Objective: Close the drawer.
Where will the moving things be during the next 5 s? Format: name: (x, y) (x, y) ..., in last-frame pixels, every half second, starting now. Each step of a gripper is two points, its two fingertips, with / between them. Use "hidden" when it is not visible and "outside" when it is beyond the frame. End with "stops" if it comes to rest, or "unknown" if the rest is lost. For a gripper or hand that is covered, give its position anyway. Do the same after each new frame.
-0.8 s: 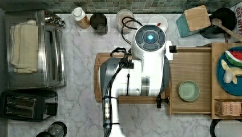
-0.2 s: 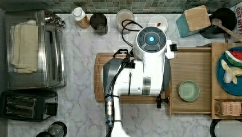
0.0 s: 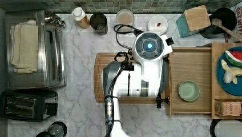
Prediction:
wooden drawer with black handle: (189, 80) (189, 80) (189, 80) (189, 80) (189, 80) (189, 80) (193, 80) (201, 80) (209, 80) (216, 80) (223, 80)
small green bowl: (189, 91) (189, 91) (189, 91) (189, 91) (189, 91) (189, 91) (193, 91) (201, 91) hidden hidden hidden
gripper: (144, 59)/(141, 58) (143, 67)/(140, 66) (142, 65)/(139, 65) (142, 66)/(139, 66) (147, 71)/(144, 71) (152, 75)/(149, 75) (159, 77)/(156, 77) (168, 76)/(165, 76) (185, 76)/(182, 77) (198, 76)/(195, 76) (198, 76)/(195, 76)

